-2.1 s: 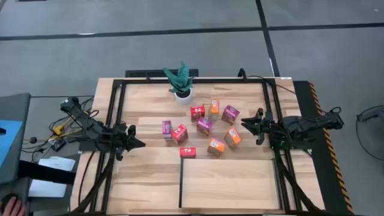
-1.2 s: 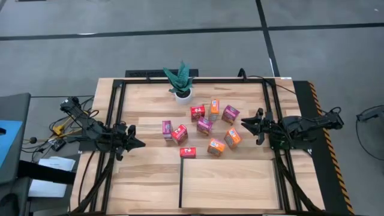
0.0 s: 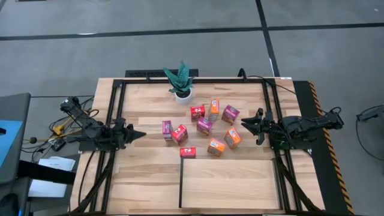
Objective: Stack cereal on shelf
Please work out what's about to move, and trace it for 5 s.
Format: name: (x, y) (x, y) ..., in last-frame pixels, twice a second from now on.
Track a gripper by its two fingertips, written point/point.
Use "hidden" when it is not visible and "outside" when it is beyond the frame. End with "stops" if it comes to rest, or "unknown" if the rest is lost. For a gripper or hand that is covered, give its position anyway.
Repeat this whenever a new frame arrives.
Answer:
purple cereal box: (230, 115) (230, 115) (230, 115) (230, 115) (230, 115) (230, 115) (230, 115) (231, 115) (231, 115) (231, 114) (220, 113)
robot's left gripper: (146, 134)/(146, 134) (145, 126)/(145, 126) (136, 114)/(133, 117) (127, 102)/(120, 107) (124, 94)/(121, 104) (128, 98)/(126, 109) (131, 103)/(130, 113) stops
robot's right gripper: (241, 124)/(241, 120) (242, 122)/(241, 119) (246, 117)/(245, 115) (266, 102)/(265, 98) (249, 104)/(252, 96) (235, 111)/(242, 99) (228, 111)/(234, 100) (228, 117)/(234, 106) (229, 114)/(232, 108) (231, 112)/(233, 108) (222, 110)/(224, 105)

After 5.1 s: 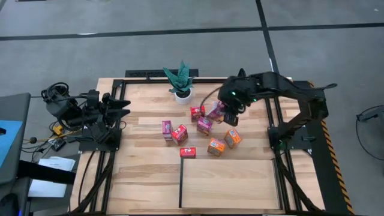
purple cereal box: (218, 112) (211, 136) (202, 161) (205, 162) stops
robot's left gripper: (131, 102)/(131, 111) (131, 102)/(131, 111) (131, 102)/(131, 112) (130, 100)/(131, 109) (130, 100)/(131, 109) (133, 105)/(132, 115) (155, 130)/(155, 145) (176, 143)/(176, 159) (167, 131)/(165, 148) stops
robot's right gripper: (220, 112)/(222, 107) (216, 152)/(216, 146) (204, 162)/(204, 155) (209, 163)/(209, 157) (206, 167)/(206, 158) (204, 170)/(203, 157) (212, 171)/(211, 158) (217, 168)/(218, 155) (241, 158)/(240, 143) (228, 154)/(228, 142) (217, 172)/(216, 156)

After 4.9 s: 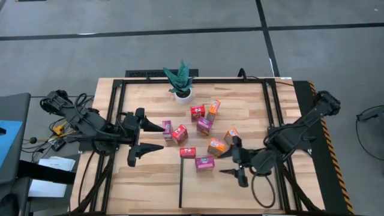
purple cereal box: (205, 164) (205, 164) (205, 164) (202, 172) (198, 182) (196, 191) (196, 193) (198, 196) stops
robot's right gripper: (219, 171)/(218, 157) (213, 171)/(212, 153) (206, 173)/(206, 156) (206, 170)/(206, 161) (204, 188)/(203, 179) (195, 198)/(196, 188) (198, 200)/(200, 190) (198, 202)/(199, 189) (200, 204)/(201, 190) (212, 195)/(211, 179) (220, 156)/(223, 145)

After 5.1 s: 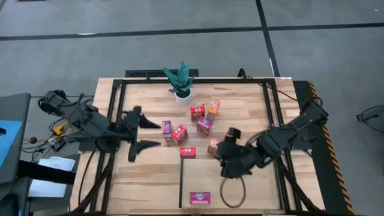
purple cereal box: (167, 130) (167, 130) (167, 130) (168, 132) (169, 133) (169, 134) (172, 136) (178, 139) stops
robot's left gripper: (162, 126)/(161, 141) (154, 110)/(163, 117) (161, 121)/(171, 127) (164, 126)/(173, 132) (165, 129)/(169, 132) (160, 129)/(162, 133) (165, 129)/(164, 135) (172, 133)/(171, 139) (174, 134)/(174, 140) stops
robot's right gripper: (213, 155)/(216, 144) (212, 139)/(216, 128) (214, 137)/(218, 126) (215, 140)/(219, 129) (214, 140)/(218, 129) (203, 146)/(203, 133) (192, 142)/(190, 125) (186, 147)/(185, 129) (183, 144)/(183, 128) (184, 145)/(184, 131) (184, 143)/(184, 132)

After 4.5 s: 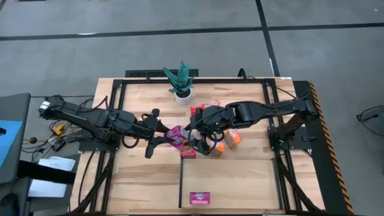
purple cereal box: (179, 139) (179, 139) (178, 138) (181, 141) (191, 152) (200, 164) (205, 170) (202, 173) (200, 178) (201, 180) (201, 184)
robot's left gripper: (175, 133)/(174, 140) (175, 133)/(175, 139) (175, 133)/(175, 139) (164, 125)/(163, 135) (156, 121)/(154, 132) (158, 126)/(155, 137) (160, 125)/(158, 135) (160, 123)/(158, 134) stops
robot's right gripper: (184, 145)/(184, 131) (184, 144)/(184, 132) (184, 141)/(184, 134) (179, 139)/(179, 132) (184, 148)/(185, 140) (205, 169)/(207, 159) (206, 174)/(208, 166) (206, 178)/(207, 171) (204, 183)/(205, 174) (203, 185)/(204, 176) (207, 191)/(208, 179)

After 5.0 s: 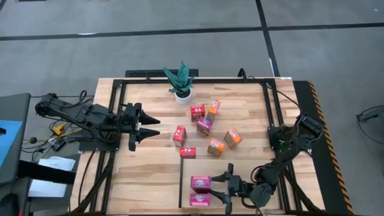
robot's left gripper: (161, 122)/(160, 132) (167, 127)/(167, 137) (167, 125)/(168, 135) (168, 125)/(168, 135) (167, 126)/(167, 136) (167, 126)/(167, 136) (167, 126)/(167, 136) (167, 126)/(167, 136) (168, 127)/(168, 137) (183, 137)/(183, 148) (194, 158)/(193, 161)
robot's right gripper: (207, 191)/(208, 179) (207, 183)/(209, 172) (208, 190)/(209, 177) (215, 192)/(216, 176) (222, 178)/(224, 170) (214, 175)/(215, 173) (210, 177)/(210, 176) (206, 177)/(206, 175) (204, 177)/(204, 176) (211, 177)/(211, 177) (222, 185)/(222, 184)

